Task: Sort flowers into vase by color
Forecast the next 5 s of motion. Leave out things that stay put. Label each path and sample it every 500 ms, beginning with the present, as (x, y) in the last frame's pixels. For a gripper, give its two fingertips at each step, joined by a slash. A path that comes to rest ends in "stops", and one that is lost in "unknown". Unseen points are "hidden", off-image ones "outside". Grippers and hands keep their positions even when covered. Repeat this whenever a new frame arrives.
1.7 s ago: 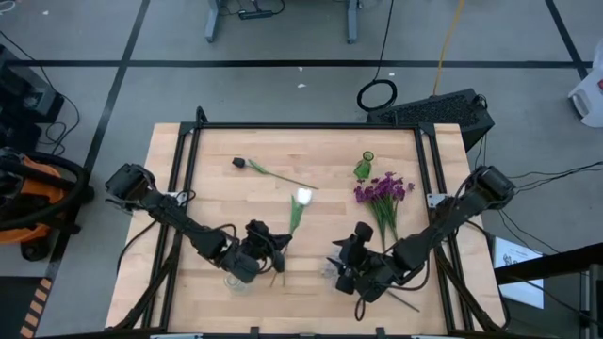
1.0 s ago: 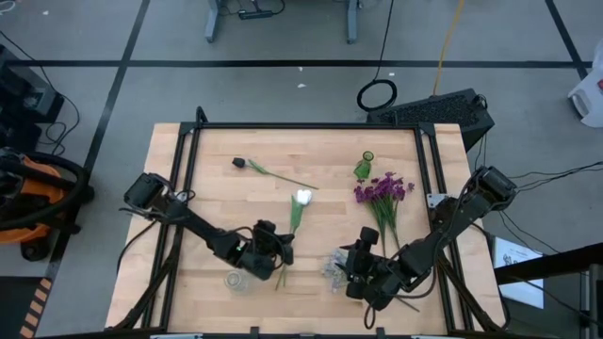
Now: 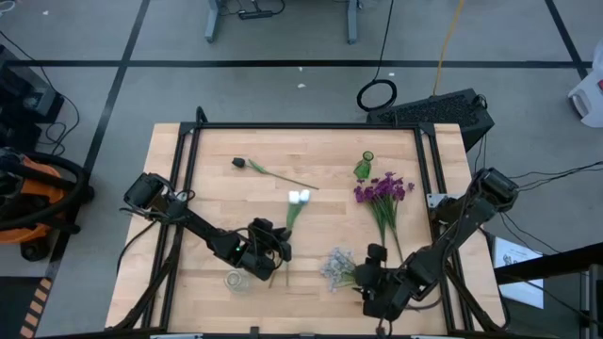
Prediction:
pale blue flower bunch: (355, 278) (355, 278) (355, 278) (355, 278) (354, 277) (347, 262) (338, 244) (327, 228) (304, 226) (289, 224) (283, 228)
robot's left gripper: (286, 228)/(292, 231) (290, 230)/(295, 236) (290, 227)/(295, 235) (290, 227)/(295, 234) (290, 227)/(295, 234) (291, 228)/(295, 236) (291, 229)/(295, 236) (288, 225)/(293, 233) (277, 209)/(283, 217) stops
robot's right gripper: (354, 287)/(355, 272) (376, 291)/(379, 277) (371, 294)/(376, 275) (367, 288)/(370, 275) (364, 280)/(365, 279) (351, 278)/(352, 278) (329, 252)/(330, 252) (324, 238)/(324, 237) (297, 236)/(297, 236) (282, 235)/(283, 235) (284, 236)/(288, 233)

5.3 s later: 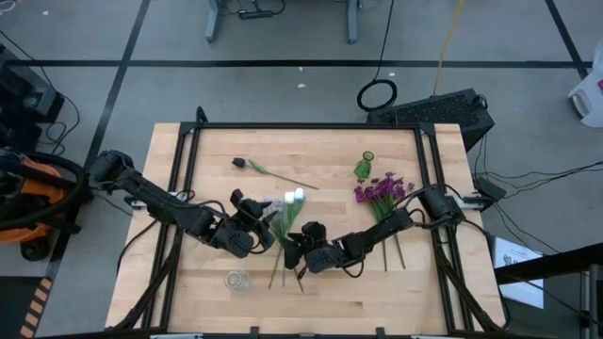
black tulip: (269, 173) (269, 173) (269, 173) (269, 173) (269, 173) (269, 173) (269, 173) (265, 172) (261, 173) (275, 180) (294, 200)
robot's left gripper: (273, 202)/(279, 209) (273, 177)/(278, 185) (271, 161)/(274, 168) (271, 166)/(274, 174) (272, 171)/(272, 179) (268, 167)/(269, 175) (267, 169)/(267, 176) (266, 173)/(266, 174) (257, 173)/(257, 173) (269, 176)/(269, 176) (280, 196)/(280, 197)
robot's right gripper: (282, 238)/(288, 234) (308, 254)/(311, 242) (319, 255)/(322, 244) (319, 257)/(321, 245) (317, 255)/(319, 243) (315, 250)/(317, 238) (315, 250)/(317, 238) (315, 250)/(317, 239) (325, 243)/(326, 232) (340, 226)/(343, 215) (312, 227)/(317, 213)

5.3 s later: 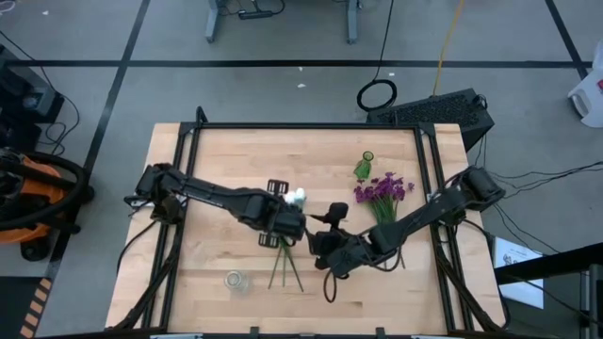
black tulip: (303, 216) (302, 220) (304, 223) (310, 222) (316, 221) (342, 237) (334, 242) (314, 256) (312, 283) (319, 290) (331, 301)
robot's left gripper: (282, 210)/(282, 210) (285, 214)/(285, 215) (286, 215)/(285, 215) (288, 209)/(287, 220) (282, 204)/(285, 225) (284, 236)/(292, 257) (293, 250)/(304, 268) (325, 277)/(333, 301) (364, 289)/(366, 315) (371, 288)/(371, 315) (376, 295)/(372, 320)
robot's right gripper: (306, 232)/(311, 216) (298, 225)/(301, 213) (299, 218)/(299, 217) (304, 220)/(304, 219) (337, 229)/(337, 229) (364, 258)/(364, 258) (353, 248)/(353, 248) (334, 262)/(334, 262) (338, 291)/(338, 291) (339, 291)/(339, 291) (345, 300)/(345, 300)

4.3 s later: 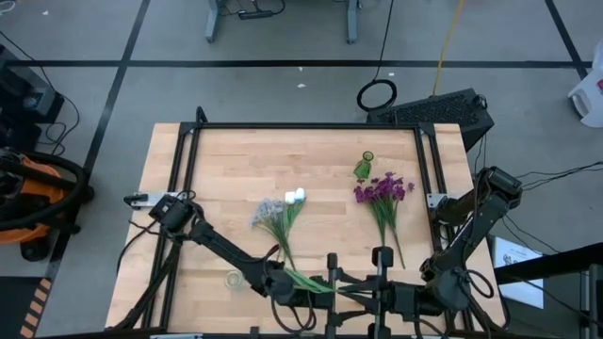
black tulip: (314, 285) (326, 297) (338, 308) (340, 311) (336, 307) (334, 305) (334, 305) (334, 304) (338, 296) (343, 283) (345, 278)
robot's left gripper: (371, 286)/(371, 313) (373, 295)/(370, 322) (371, 289)/(367, 314) (364, 294)/(362, 322) (361, 304)/(360, 324) (362, 310)/(361, 319) (363, 312)/(361, 320) (363, 315)/(362, 316) (359, 276)/(359, 276) stops
robot's right gripper: (339, 290)/(339, 290) (342, 295)/(342, 295) (356, 307)/(356, 307) (364, 313)/(364, 313) (361, 308)/(361, 308) (361, 307)/(361, 307) (361, 308)/(361, 308) (361, 308)/(361, 308) (377, 296)/(382, 282) (356, 293)/(358, 274) (353, 287)/(354, 270)

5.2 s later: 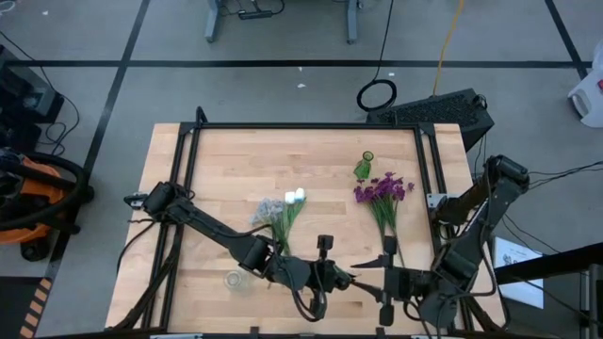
black tulip: (345, 279) (344, 276) (350, 274) (384, 243) (371, 189) (366, 159) (364, 152) (363, 145) (362, 137) (361, 127) (360, 120)
robot's left gripper: (355, 276)/(355, 277) (354, 276)/(354, 277) (351, 275)/(351, 283) (340, 258)/(342, 272) (343, 232)/(344, 244) (353, 205)/(354, 217) (328, 201)/(329, 212) (300, 184)/(303, 195) (287, 186)/(290, 196) (276, 185)/(278, 196) (276, 178)/(278, 189)
robot's right gripper: (349, 280)/(350, 267) (343, 274)/(344, 271) (350, 273)/(350, 273) (375, 245)/(375, 245) (363, 193)/(363, 192) (363, 159)/(364, 159) (360, 158)/(360, 158) (358, 145)/(358, 145) (357, 120)/(357, 120) (360, 115)/(360, 114) (354, 121)/(354, 121)

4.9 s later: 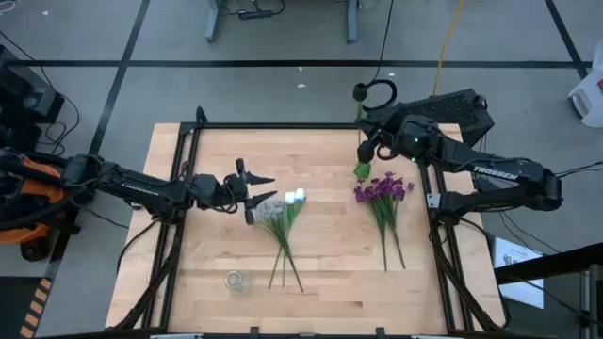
black tulip: (360, 120) (361, 121) (362, 123) (363, 125) (362, 128) (361, 132) (361, 135) (362, 137) stops
robot's right gripper: (355, 120)/(355, 120) (360, 118)/(360, 118) (363, 122)/(363, 122) (359, 123)/(359, 123) (356, 123)/(356, 123) (356, 128)/(356, 128) (356, 132)/(356, 132) (358, 134)/(358, 134) (359, 137)/(359, 137) (360, 140)/(361, 140) (361, 142)/(364, 140)

